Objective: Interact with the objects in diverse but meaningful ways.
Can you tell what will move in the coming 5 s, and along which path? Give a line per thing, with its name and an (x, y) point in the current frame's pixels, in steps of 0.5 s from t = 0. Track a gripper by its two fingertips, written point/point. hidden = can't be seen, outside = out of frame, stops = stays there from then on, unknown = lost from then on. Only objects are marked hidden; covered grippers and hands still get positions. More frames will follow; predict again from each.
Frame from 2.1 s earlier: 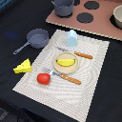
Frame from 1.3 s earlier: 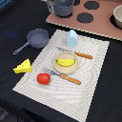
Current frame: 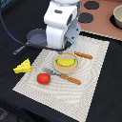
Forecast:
gripper: (61, 49)/(68, 37) (61, 54)/(67, 42) (64, 59)/(69, 46) (65, 61)/(70, 49) (64, 63)/(69, 51) (65, 66)/(70, 54) (65, 67)/(70, 55) (65, 67)/(69, 56) (68, 62)/(69, 60) (76, 57)/(77, 53) (70, 50)/(71, 46)

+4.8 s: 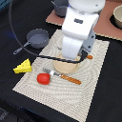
yellow toy banana: hidden (67, 51) (56, 42) (48, 42) (45, 46) (43, 50) (43, 53) (42, 57) (41, 58) stops
gripper: (74, 50)/(76, 47) (61, 51)/(63, 47) (51, 42)/(54, 38) (44, 42)/(46, 38) (41, 46)/(43, 43) (40, 50)/(42, 47) (40, 54)/(42, 51) (40, 56)/(42, 53) (40, 59)/(49, 48) (38, 48)/(49, 36) (26, 51)/(38, 38)

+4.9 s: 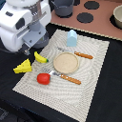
yellow cheese wedge: (23, 67) (23, 67) (23, 67) (23, 67) (23, 67) (23, 67) (23, 67) (25, 67) (26, 67) (28, 59) (39, 50)
gripper: (28, 49)/(41, 37) (24, 55)/(30, 40) (25, 59)/(25, 44) (23, 64)/(23, 49) (23, 68)/(23, 53) (23, 72)/(23, 57) (22, 73)/(22, 59) (22, 72)/(22, 62) (22, 70)/(22, 64) (22, 63)/(23, 57) (35, 53)/(34, 48)

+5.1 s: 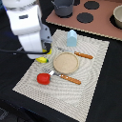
yellow cheese wedge: (42, 48) (55, 49) (64, 52) (66, 57) (65, 61) (68, 63) stops
gripper: (38, 52)/(37, 47) (51, 50)/(50, 45) (62, 55)/(60, 50) (62, 60)/(60, 55) (64, 62)/(62, 57) (71, 63)/(69, 51) (80, 52)/(79, 37) (89, 28)/(86, 14) (89, 24)/(86, 12) (82, 31)/(80, 18) (80, 35)/(77, 23)

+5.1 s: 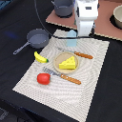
light blue milk carton: (72, 39) (72, 39) (72, 39) (72, 38) (72, 38) (73, 37) (77, 33) (68, 34) (59, 35) (50, 37) (39, 43)
gripper: (79, 35)/(77, 23) (77, 38)/(75, 26) (73, 38)/(75, 26) (71, 41)/(73, 30) (71, 42)/(73, 31) (74, 40)/(75, 33) (76, 35)/(79, 27) (67, 35)/(71, 27) (57, 36)/(62, 28) (46, 36)/(53, 28) (35, 42)/(43, 34)

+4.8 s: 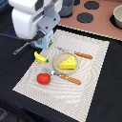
light blue milk carton: (44, 39) (31, 48) (20, 55) (16, 60) (15, 64) (13, 67) (13, 71) (13, 72) stops
gripper: (40, 38)/(47, 30) (26, 47)/(35, 38) (12, 55)/(23, 46) (6, 60)/(17, 52) (9, 65)/(19, 57) (6, 68)/(16, 60) (7, 71)/(17, 63) (5, 74)/(20, 62) (4, 73)/(22, 59) (18, 69)/(33, 54) (34, 72)/(47, 56)

